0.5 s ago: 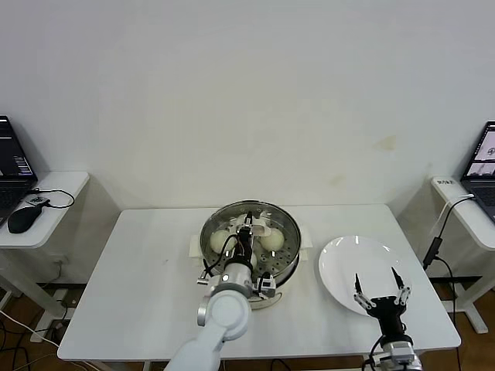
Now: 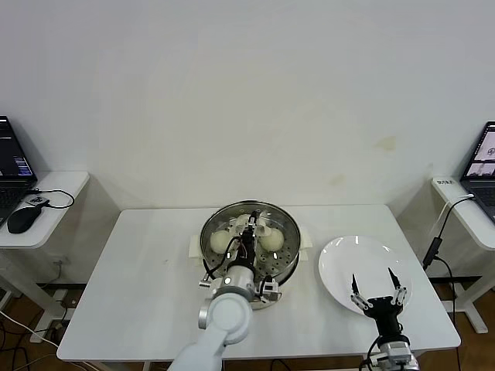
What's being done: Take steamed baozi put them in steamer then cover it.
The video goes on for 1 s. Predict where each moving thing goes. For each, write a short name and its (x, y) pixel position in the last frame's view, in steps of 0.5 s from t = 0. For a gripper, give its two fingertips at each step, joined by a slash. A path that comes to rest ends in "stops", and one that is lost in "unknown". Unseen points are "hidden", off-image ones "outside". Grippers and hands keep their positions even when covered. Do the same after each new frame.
robot's left gripper: (254, 211)/(254, 216) (246, 209)/(249, 228) (195, 224)/(219, 247)

